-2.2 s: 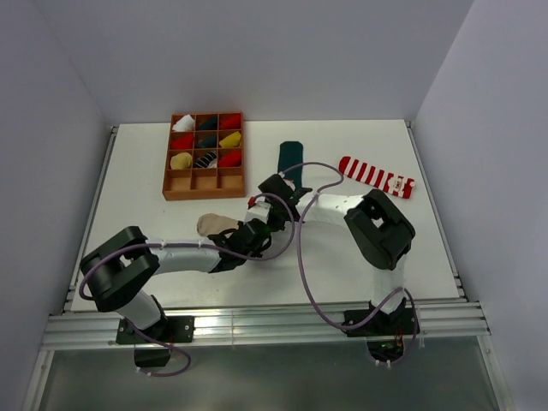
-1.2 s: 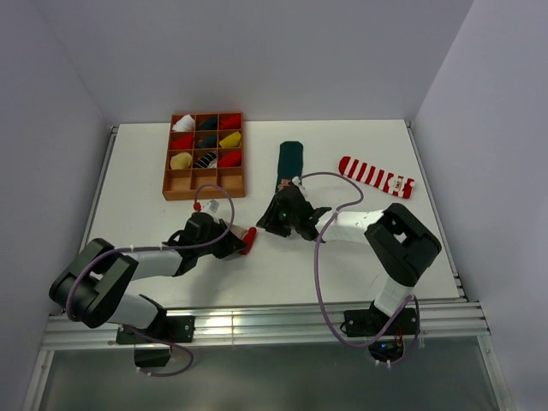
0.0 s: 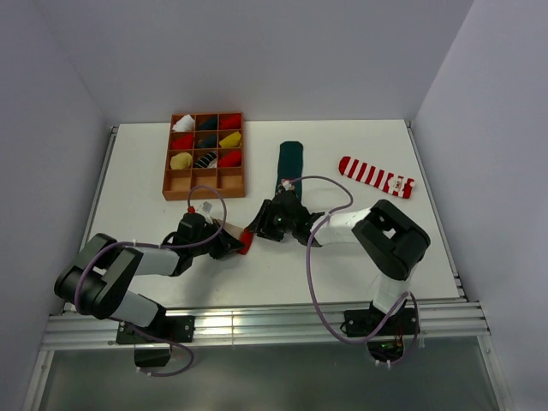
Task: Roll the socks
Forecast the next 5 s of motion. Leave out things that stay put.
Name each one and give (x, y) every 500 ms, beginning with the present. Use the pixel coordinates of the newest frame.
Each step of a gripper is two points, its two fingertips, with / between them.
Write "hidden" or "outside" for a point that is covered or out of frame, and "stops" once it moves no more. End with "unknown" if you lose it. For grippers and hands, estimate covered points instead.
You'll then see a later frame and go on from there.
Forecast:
robot's left gripper: (243, 245)/(243, 245) (243, 245)/(243, 245) (240, 246)/(243, 244) (241, 233)/(257, 233) (249, 241)/(265, 247) (254, 238)/(266, 243) (260, 242)/(260, 243) (251, 241)/(251, 241) (246, 241)/(246, 241) (240, 241)/(240, 241) (241, 241)/(241, 241)
robot's right gripper: (247, 229)/(257, 233) (244, 230)/(252, 233) (249, 231)/(249, 231) (263, 229)/(263, 229) (264, 231)/(264, 231) (264, 230)/(264, 230) (265, 229)/(265, 229) (257, 225)/(265, 227) (254, 219)/(265, 224) (247, 221)/(258, 226) (243, 224)/(254, 229)

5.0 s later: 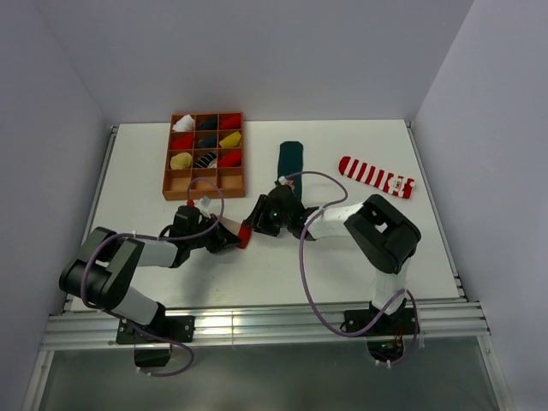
robot's left gripper: (241, 241)/(241, 241) (242, 241)/(242, 241) (241, 241)/(242, 240) (229, 240)/(245, 237) (242, 236)/(260, 240) (252, 238)/(252, 238) (252, 238)/(252, 238) (244, 238)/(244, 238) (240, 239)/(240, 239) stops
robot's right gripper: (244, 224)/(254, 229) (240, 225)/(250, 229) (246, 228)/(246, 228) (252, 227)/(252, 227) (254, 230)/(254, 230) (255, 231)/(255, 231) (248, 227)/(257, 230) (243, 216)/(257, 221) (241, 222)/(254, 227) (242, 224)/(252, 228) (249, 226)/(249, 226)

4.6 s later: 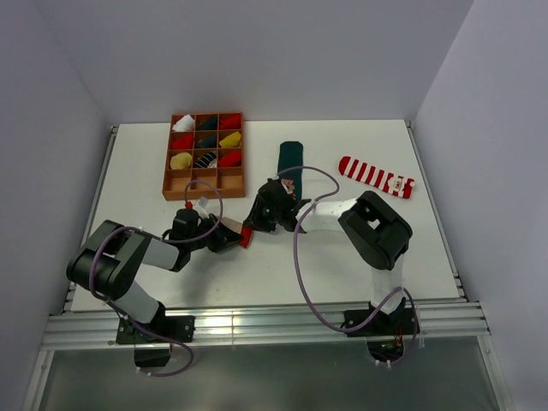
beige sock with red cuff: (230, 230) (233, 229) (235, 229) (235, 229) (235, 230) (238, 231) stops
robot's left gripper: (242, 238)/(242, 238) (233, 240)/(243, 234) (236, 238)/(253, 239) (249, 237)/(264, 241) (247, 235)/(260, 237) (255, 236)/(255, 236) (252, 236)/(252, 236) (247, 236)/(247, 236) (246, 235)/(246, 235) (248, 235)/(248, 235) (236, 238)/(250, 234)
robot's right gripper: (244, 225)/(249, 227) (250, 226)/(250, 226) (255, 228)/(255, 228) (255, 229)/(256, 229) (257, 228)/(257, 229) (256, 228)/(256, 228) (250, 215)/(264, 221) (252, 220)/(265, 227) (248, 224)/(260, 231) (252, 227)/(254, 228) (254, 226)/(254, 226)

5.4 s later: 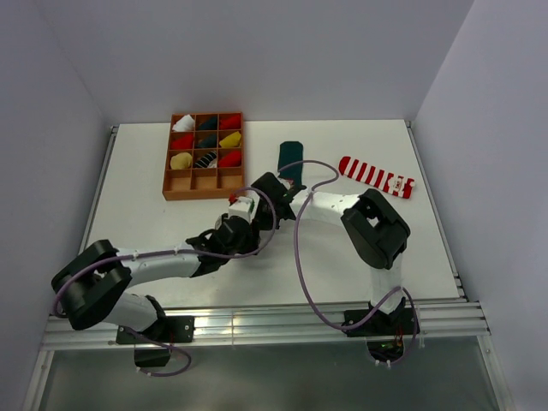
beige sock with red cuff: (238, 229) (239, 228) (249, 229) (249, 228) (248, 227) (248, 228) (249, 229) hidden (245, 229) (248, 228) (251, 228)
robot's left gripper: (242, 234)/(259, 238) (249, 237)/(254, 238) (255, 238)/(256, 238) (252, 234)/(252, 234) (252, 233)/(252, 233) (252, 233)/(253, 232) (241, 238)/(256, 235) (247, 229)/(265, 233) (249, 232)/(263, 236) (258, 233)/(258, 233) (256, 234)/(256, 234)
robot's right gripper: (256, 228)/(256, 228) (256, 227)/(256, 228) (255, 223)/(267, 228) (255, 216)/(268, 223) (254, 220)/(267, 228) (258, 223)/(258, 223) (258, 223)/(259, 223) (258, 224)/(259, 225) (258, 225)/(260, 225) (259, 222)/(263, 223) (254, 207)/(269, 215)

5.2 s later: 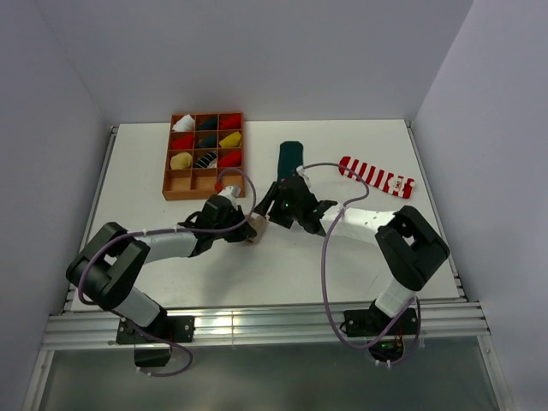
robot's left gripper: (254, 233)/(254, 233) (251, 232)/(251, 232) (252, 232)/(252, 232) (242, 235)/(252, 231) (241, 232)/(258, 235) (247, 230)/(263, 235) (257, 230)/(257, 230) (256, 231)/(256, 231) (252, 229)/(252, 229) stops
robot's right gripper: (255, 210)/(269, 218) (253, 218)/(267, 226) (253, 221)/(261, 225) (257, 223)/(257, 223) (258, 224)/(259, 225) (258, 225)/(259, 225) (260, 224)/(261, 224) (253, 215)/(268, 222) (252, 217)/(268, 225) (251, 220)/(266, 227) (254, 221)/(260, 224)

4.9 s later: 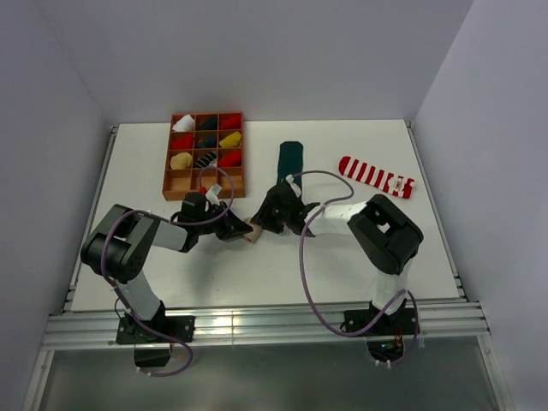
robot's left gripper: (251, 230)/(251, 230) (244, 234)/(251, 230) (240, 230)/(257, 232) (246, 231)/(262, 236) (252, 232)/(253, 232) (248, 231)/(249, 231) (246, 231)/(246, 231) (247, 231)/(247, 231) (248, 231)/(249, 231) (248, 232)/(249, 232) (226, 233)/(242, 230)

